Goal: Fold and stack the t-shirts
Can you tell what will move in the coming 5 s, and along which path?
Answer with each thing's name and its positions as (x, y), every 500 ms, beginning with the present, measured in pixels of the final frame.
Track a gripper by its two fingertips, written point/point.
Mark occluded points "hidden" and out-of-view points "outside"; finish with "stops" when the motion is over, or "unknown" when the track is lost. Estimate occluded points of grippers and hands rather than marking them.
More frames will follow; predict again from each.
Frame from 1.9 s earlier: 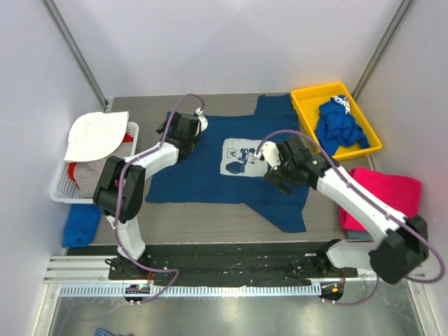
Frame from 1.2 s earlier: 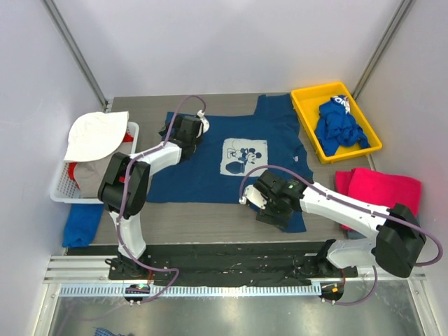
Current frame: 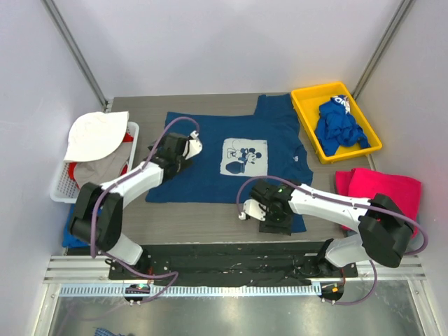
robot's left gripper: (155, 147)/(168, 165) (148, 177)/(157, 198) (151, 181)/(159, 202) (152, 184)/(160, 203) (152, 188)/(160, 206) (152, 195)/(158, 208) (154, 199)/(158, 208) (154, 202)/(154, 202) (155, 195)/(155, 195) (156, 180)/(156, 180) (159, 164)/(159, 164)
robot's right gripper: (285, 233)/(286, 217) (289, 234)/(289, 219) (289, 233)/(289, 219) (289, 232)/(289, 220) (289, 232)/(289, 220) (289, 230)/(289, 219) (290, 231)/(290, 221) (291, 228)/(291, 228) (285, 217)/(285, 217) (294, 199)/(294, 199) (295, 174)/(295, 174)

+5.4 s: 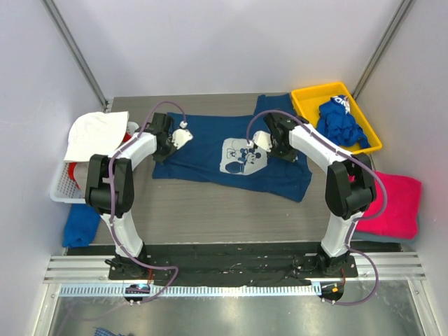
robot's left gripper: (161, 159)/(161, 159) (160, 160)/(160, 160) (161, 146)/(161, 146) (162, 146)/(163, 146) (165, 146)/(165, 146) (165, 146)/(165, 146) (166, 147)/(166, 147) (162, 143)/(167, 151) (157, 139)/(168, 157) (153, 149)/(165, 167) (153, 149)/(165, 167)
robot's right gripper: (292, 160)/(292, 160) (289, 145)/(289, 145) (292, 139)/(292, 139) (293, 136)/(293, 136) (291, 130)/(291, 130) (290, 130)/(290, 130) (289, 131)/(289, 131) (289, 131)/(289, 131) (289, 129)/(289, 129) stops

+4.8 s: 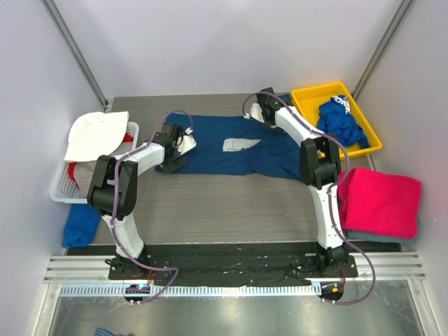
robot's right gripper: (289, 126)/(289, 126) (289, 124)/(289, 124) (287, 125)/(289, 121) (280, 143)/(282, 139) (275, 144)/(279, 138) (275, 145)/(279, 139) (276, 145)/(278, 141) (277, 143)/(277, 143) (277, 126)/(277, 126) (271, 131)/(271, 131) (263, 128)/(263, 128)

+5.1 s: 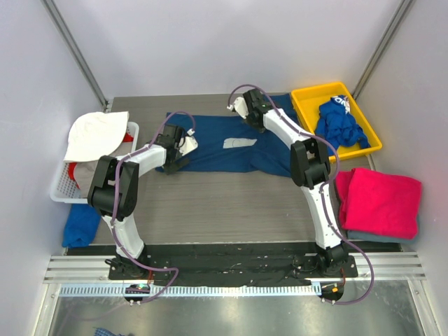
dark blue t-shirt with cartoon print: (239, 141) (239, 141) (239, 141) (239, 141) (239, 141) (239, 141) (239, 142) (241, 146) (243, 151) (244, 155) (244, 155)
robot's left gripper: (154, 149)/(166, 167) (154, 149)/(166, 168) (156, 150)/(170, 167) (156, 151)/(171, 168) (156, 151)/(171, 168) (157, 151)/(171, 168) (157, 151)/(171, 169) (155, 152)/(168, 170) (150, 162)/(162, 180) (148, 172)/(161, 191) (156, 148)/(172, 165)
robot's right gripper: (262, 128)/(263, 126) (261, 137)/(272, 122) (285, 151)/(302, 137) (294, 180)/(305, 171) (297, 183)/(306, 177) (300, 181)/(307, 175) (304, 176)/(304, 176) (314, 175)/(314, 175) (316, 187)/(316, 187) (318, 193)/(318, 193) (318, 193)/(318, 193)

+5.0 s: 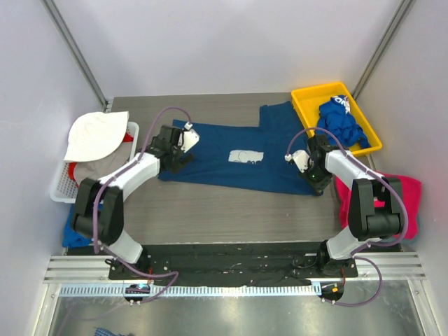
dark blue t-shirt with cartoon print: (244, 155) (244, 155) (240, 164) (238, 173) (238, 182) (237, 186) stops
robot's left gripper: (157, 148)/(173, 165) (163, 149)/(177, 166) (156, 167)/(170, 185) (152, 184)/(165, 204) (151, 187)/(164, 207) (150, 191)/(163, 211) (150, 171)/(166, 191) (163, 141)/(178, 158) (156, 140)/(170, 157) (158, 147)/(171, 165) (157, 148)/(169, 166)
robot's right gripper: (318, 193)/(318, 193) (318, 193)/(318, 193) (319, 196)/(319, 196) (321, 208)/(321, 208) (321, 217)/(321, 217) (320, 222)/(326, 213) (316, 196)/(326, 185) (295, 147)/(306, 140) (284, 133)/(294, 127) (274, 124)/(284, 119) (272, 126)/(279, 123)

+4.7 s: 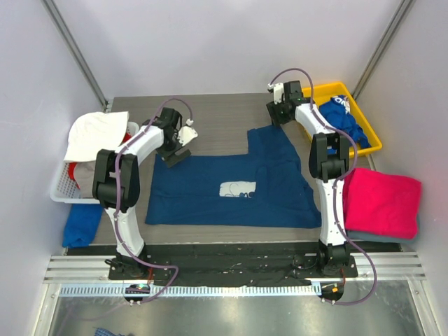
dark blue t-shirt with cartoon print: (237, 187) (237, 187) (237, 187) (237, 187) (236, 187) (236, 186) (235, 186) (235, 188) (234, 192) (233, 195) (232, 195)
robot's left gripper: (158, 148)/(170, 166) (157, 148)/(169, 166) (151, 149)/(163, 166) (153, 146)/(165, 159) (157, 153)/(166, 162) (161, 157)/(161, 157) (163, 156)/(164, 156) (160, 159)/(161, 159) (157, 172)/(158, 172) (155, 178)/(155, 178) (151, 167)/(151, 168)
robot's right gripper: (272, 124)/(282, 120) (273, 126)/(278, 123) (274, 124)/(274, 124) (275, 127)/(275, 127) (275, 128)/(275, 128) (277, 130)/(277, 130) (282, 128)/(282, 128) (285, 133)/(285, 133) (292, 154)/(292, 154) (296, 166)/(296, 166) (298, 166)/(298, 166)

